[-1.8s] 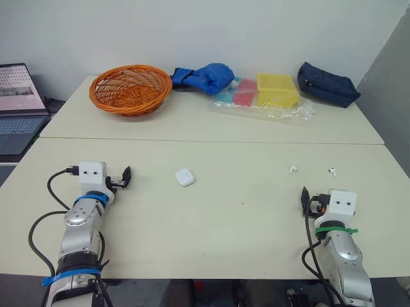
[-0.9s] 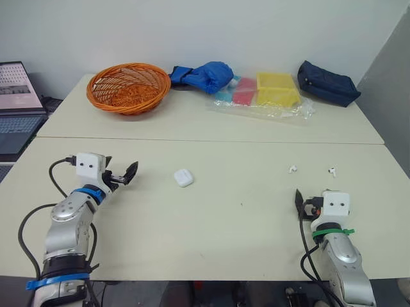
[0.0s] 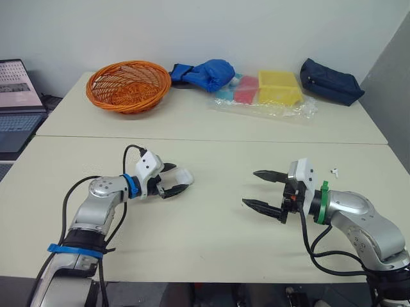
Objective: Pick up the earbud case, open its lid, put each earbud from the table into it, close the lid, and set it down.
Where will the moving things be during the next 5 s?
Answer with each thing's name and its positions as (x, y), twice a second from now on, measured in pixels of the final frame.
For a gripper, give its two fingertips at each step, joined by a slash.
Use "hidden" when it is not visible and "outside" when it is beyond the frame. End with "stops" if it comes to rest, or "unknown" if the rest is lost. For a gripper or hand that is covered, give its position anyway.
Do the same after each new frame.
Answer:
white earbud case: (184, 177) (184, 177) (201, 162) (218, 148) (223, 155) (224, 156) (225, 154) (227, 154) (224, 157) (221, 160) (220, 162)
left gripper: (177, 166)/(189, 185) (181, 169)/(190, 185) (201, 152)/(204, 173) (220, 135)/(217, 161) (225, 141)/(220, 167) (226, 144)/(222, 168) (227, 145)/(223, 173) (219, 130)/(216, 161) (215, 137)/(210, 160) (218, 148)/(212, 164) (221, 148)/(215, 164)
right gripper: (242, 200)/(253, 173) (249, 194)/(261, 168) (233, 177)/(245, 159) (216, 159)/(229, 150) (203, 161)/(218, 152) (211, 164)/(222, 159) (213, 162)/(223, 158) (217, 161)/(227, 155) (216, 164)/(227, 156) (214, 167)/(225, 158) (214, 168)/(225, 158)

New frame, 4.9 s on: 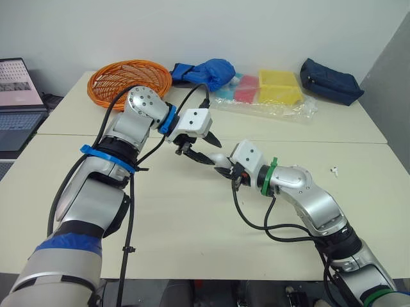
white earbud case: (220, 162) (220, 160) (220, 159) (221, 160) (221, 163) (222, 162) (230, 160) (233, 160) (235, 159) (237, 158) (235, 149)
left gripper: (222, 148)/(215, 164) (220, 151)/(216, 163) (219, 153)/(216, 163) (220, 154)/(218, 165) (219, 159)/(219, 168) (219, 161)/(223, 169) (227, 158)/(233, 167) (230, 159)/(236, 168) (232, 157)/(238, 167) (234, 160)/(240, 169) (231, 151)/(238, 160)
right gripper: (214, 168)/(225, 159) (214, 167)/(225, 157) (214, 166)/(225, 157) (213, 169)/(224, 154) (227, 166)/(239, 143) (246, 161)/(256, 132) (236, 163)/(243, 133) (234, 161)/(242, 131) (236, 163)/(244, 134) (239, 155)/(249, 130) (270, 143)/(286, 124)

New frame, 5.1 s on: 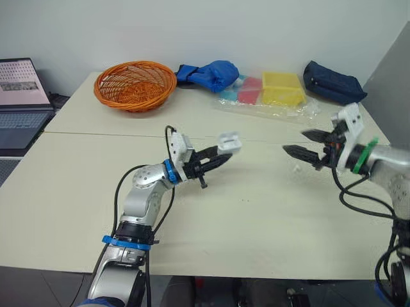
white earbud case: (229, 143) (215, 130) (213, 123) (215, 123) (213, 132) (211, 140) (209, 146) (209, 147) (209, 148) (210, 150) (210, 152)
white earbud: (296, 168) hidden (296, 168) (295, 168) (274, 157) (306, 191) (334, 219) (348, 221) (363, 224) (372, 227) (375, 231)
left gripper: (225, 146)/(233, 154) (213, 132)/(220, 139) (211, 126)/(220, 132) (212, 126)/(221, 132) (210, 136)/(218, 143) (208, 143)/(216, 150) (206, 149)/(214, 156) (207, 150)/(214, 157) (207, 152)/(214, 158) (207, 153)/(215, 159) (208, 154)/(215, 161)
right gripper: (283, 146)/(301, 132) (281, 158)/(309, 156) (284, 163)/(304, 162) (291, 166)/(298, 166) (270, 159)/(275, 155) (301, 194)/(304, 188) (328, 223)/(329, 215) (341, 227)/(342, 217) (354, 230)/(355, 218) (365, 234)/(366, 220) (373, 238)/(373, 224)

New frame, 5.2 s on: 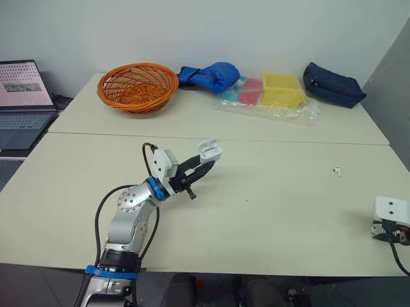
white earbud case: (210, 152) (212, 152) (214, 150) (217, 144) (220, 140) (221, 140) (222, 141) stops
white earbud: (374, 230) (372, 228) (341, 208) (259, 152) (221, 129) (220, 136) (220, 140) stops
left gripper: (208, 154)/(215, 161) (209, 155)/(217, 162) (212, 152)/(220, 159) (216, 147)/(225, 153) (219, 144)/(228, 150) (220, 144)/(228, 150) stops
right gripper: (372, 237)/(373, 223) (370, 235)/(371, 223) (339, 212)/(341, 205) (254, 155)/(261, 150) (215, 130)/(224, 126) (215, 138)/(223, 133) (213, 142)/(223, 135) (224, 146)/(233, 135) (287, 154)/(307, 146) (317, 160)/(342, 157) (321, 164)/(337, 163)

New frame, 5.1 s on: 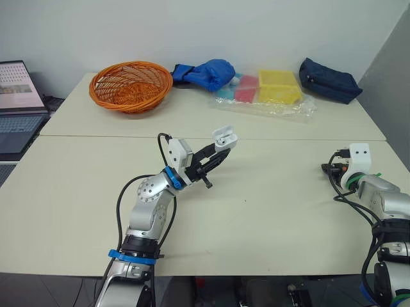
white earbud case: (225, 139) (225, 141) (226, 145) (227, 149) (227, 150) (228, 150) (228, 150) (229, 150) (229, 150) (227, 147) (228, 141)
white earbud: (221, 143) (222, 145) (222, 149) (223, 153) (223, 153) (224, 153) (224, 153) (225, 153) (225, 153) (224, 150) (224, 144)
white earbud: hidden hidden hidden (373, 223) (373, 223) (374, 227) (374, 227) (373, 226) (365, 223) (308, 185) (253, 132)
left gripper: (222, 142)/(231, 148) (223, 145)/(231, 151) (224, 148)/(232, 155) (224, 152)/(232, 159) (225, 152)/(233, 159) (225, 152)/(233, 159) (226, 152)/(233, 159) (226, 153)/(234, 160) (226, 153)/(234, 160) (224, 150)/(233, 156) (225, 144)/(234, 151)
right gripper: (322, 165)/(334, 164) (318, 178)/(322, 177) (340, 201)/(342, 196) (361, 223)/(361, 216) (365, 230)/(366, 217) (368, 234)/(368, 222) (370, 234)/(370, 222) (371, 232)/(371, 222) (363, 228)/(364, 219) (305, 190)/(309, 182) (246, 136)/(255, 129)

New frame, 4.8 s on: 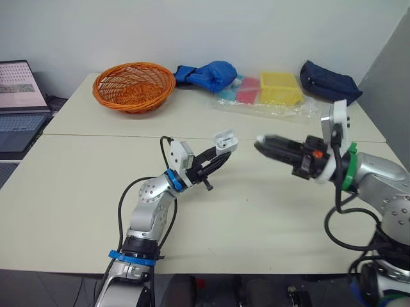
white earbud case: (225, 142) (231, 139) (232, 139) (231, 139) (232, 140) (237, 141) (237, 146) (234, 149) (232, 165) (223, 178) (211, 181)
white earbud: (222, 145) (228, 142) (229, 142) (228, 142) (228, 142) (233, 144) hidden hidden hidden hidden hidden
white earbud: (261, 139) (241, 121) (240, 133) (237, 136) (238, 138) (243, 140) hidden hidden hidden hidden hidden
left gripper: (223, 145)/(232, 152) (229, 143)/(237, 149) (230, 143)/(238, 149) (229, 143)/(238, 150) (230, 143)/(238, 149) (234, 144)/(242, 151) (233, 146)/(242, 154) (231, 148)/(239, 155) (231, 168)/(236, 171) (225, 183)/(229, 182) (218, 185)/(222, 184)
right gripper: (254, 145)/(263, 136) (234, 123)/(244, 118) (235, 136)/(244, 130) (234, 139)/(243, 131) (238, 137)/(247, 128) (247, 120)/(252, 116) (235, 126)/(239, 123) (230, 131)/(234, 128) (240, 173)/(246, 155) (247, 200)/(256, 172) (242, 196)/(252, 168)

